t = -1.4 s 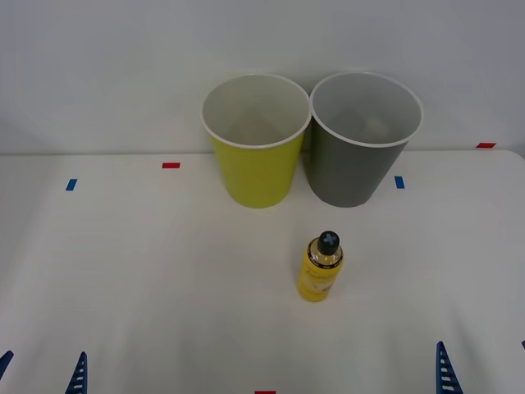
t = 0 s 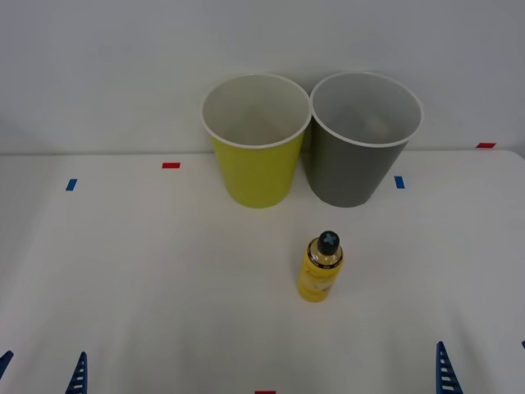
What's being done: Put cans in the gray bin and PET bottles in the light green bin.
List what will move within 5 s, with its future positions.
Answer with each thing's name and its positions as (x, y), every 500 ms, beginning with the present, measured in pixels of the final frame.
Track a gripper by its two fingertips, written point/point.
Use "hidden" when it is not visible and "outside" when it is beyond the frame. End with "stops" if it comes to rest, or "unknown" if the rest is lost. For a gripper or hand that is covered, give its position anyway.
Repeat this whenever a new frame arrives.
robot's right gripper: (444, 346)/(523, 343) (444, 346)/(523, 343) (442, 348)/(520, 346) (430, 350)/(505, 348) (409, 366)/(480, 354) (360, 351)/(420, 330) (316, 327)/(370, 298) (295, 302)/(346, 273) (287, 278)/(336, 251) (285, 265)/(335, 240) (305, 251)/(316, 246)

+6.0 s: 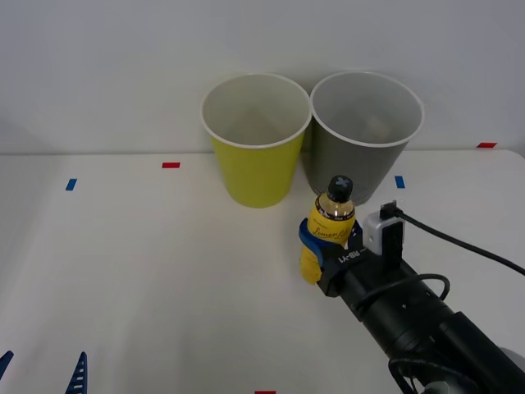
PET bottle with yellow label: (328, 231) (325, 191) (313, 136) (296, 69) (283, 48) (270, 37) (257, 27) (249, 106) (259, 144) (263, 146) (262, 146)
robot's right gripper: (312, 216)/(318, 214) (308, 182)/(315, 180) (297, 124)/(305, 123) (275, 46)/(283, 46) (252, 9)/(261, 9) outside outside outside outside (275, 8)/outside (365, 62)/(438, 51)

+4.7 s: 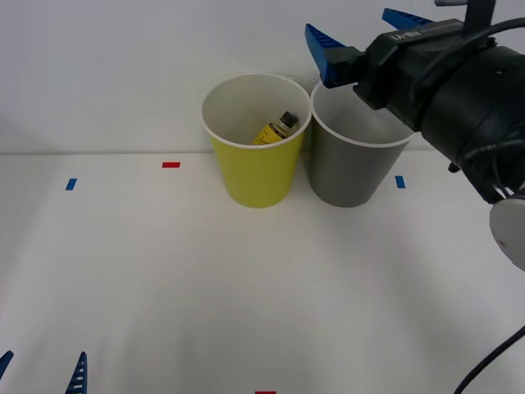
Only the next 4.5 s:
robot's right gripper: (308, 25)/(381, 11) (383, 81)/(454, 72) (407, 137)/(478, 128) (402, 190)/(462, 183) (423, 234)/(487, 229) (424, 262)/(488, 257) (430, 298)/(498, 293) (441, 345)/(511, 342) (439, 354)/(508, 352) (439, 353)/(510, 352)

